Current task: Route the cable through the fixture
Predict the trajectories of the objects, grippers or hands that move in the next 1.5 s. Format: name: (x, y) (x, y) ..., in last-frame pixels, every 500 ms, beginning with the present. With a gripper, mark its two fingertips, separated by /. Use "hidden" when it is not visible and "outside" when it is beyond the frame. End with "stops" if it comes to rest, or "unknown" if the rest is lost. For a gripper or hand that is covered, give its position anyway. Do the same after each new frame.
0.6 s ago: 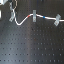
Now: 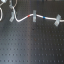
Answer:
robot gripper: (11, 8)/(12, 7) (12, 9)/(12, 7) (12, 12)/(12, 10) (10, 12)/(11, 11)

